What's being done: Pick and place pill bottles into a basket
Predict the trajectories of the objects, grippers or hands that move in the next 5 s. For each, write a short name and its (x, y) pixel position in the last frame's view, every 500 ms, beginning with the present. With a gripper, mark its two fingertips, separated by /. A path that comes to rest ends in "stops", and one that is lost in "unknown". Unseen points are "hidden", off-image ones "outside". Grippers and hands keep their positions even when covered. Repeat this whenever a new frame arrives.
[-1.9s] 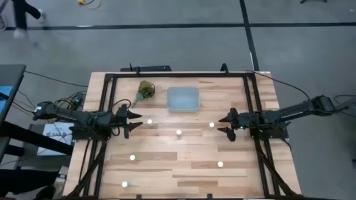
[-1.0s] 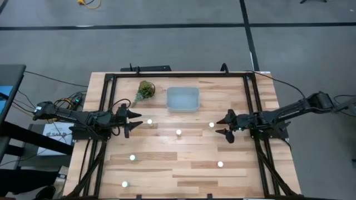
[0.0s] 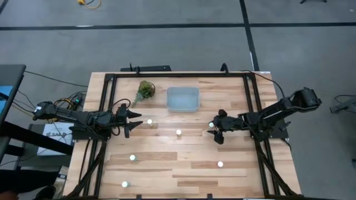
white-capped pill bottle: (211, 126) (210, 127) (206, 121) (199, 102) (188, 95) (177, 96) (175, 93) stops
robot's right gripper: (207, 131)/(208, 124) (207, 129)/(208, 126) (200, 125)/(200, 121) (193, 101)/(193, 98) (183, 98)/(184, 95) (172, 99)/(172, 96) (171, 95)/(172, 92) (171, 95)/(172, 92) (171, 95)/(172, 92) (169, 99)/(169, 96) (171, 94)/(173, 92)

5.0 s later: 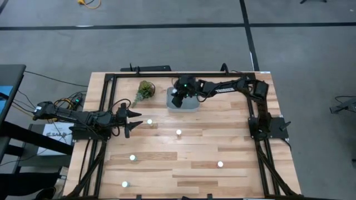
robot's right gripper: (171, 94)/(173, 92) (170, 97)/(171, 94) (170, 98)/(172, 93) (167, 96)/(169, 89) (177, 118)/(177, 109) (180, 136)/(180, 128) (177, 138)/(177, 131) (181, 136)/(181, 128) (197, 135)/(198, 128) (201, 133)/(202, 126) (204, 136)/(206, 129)

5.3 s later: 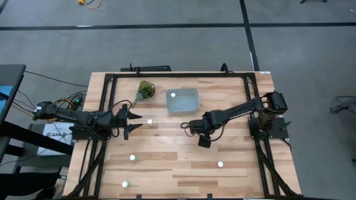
robot's right gripper: (203, 137)/(205, 129) (202, 136)/(204, 128) (202, 135)/(203, 130) (192, 134)/(192, 130) (172, 113)/(172, 110) (169, 104)/(170, 101) (170, 101)/(171, 98) (168, 106)/(169, 103) stops

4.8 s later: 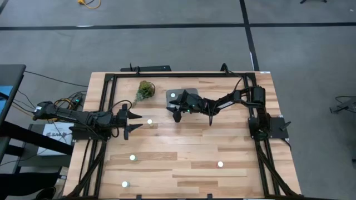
robot's right gripper: (167, 108)/(169, 103) (173, 108)/(175, 102) (200, 130)/(201, 123) (218, 155)/(219, 147) (222, 168)/(224, 160) (220, 166)/(222, 159) (221, 171)/(222, 163) (219, 167)/(219, 161) (217, 163)/(217, 160) (196, 136)/(196, 132) (193, 102)/(193, 98)

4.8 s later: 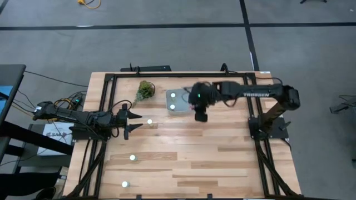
robot's right gripper: (192, 110)/(192, 106) (192, 98)/(193, 94) (190, 98)/(190, 95) (188, 98)/(188, 95) (187, 97)/(187, 94) (187, 97)/(188, 94) (187, 98)/(187, 94) (186, 97)/(187, 92) (170, 104)/(168, 99) (177, 115)/(174, 108) (192, 129)/(191, 121)

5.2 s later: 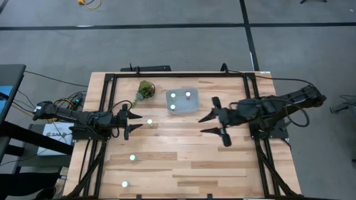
robot's right gripper: (201, 131)/(199, 123) (223, 135)/(219, 126) (234, 133)/(231, 125) (243, 129)/(240, 121) (242, 130)/(240, 122) (234, 137)/(231, 130) (230, 140)/(227, 133) stops

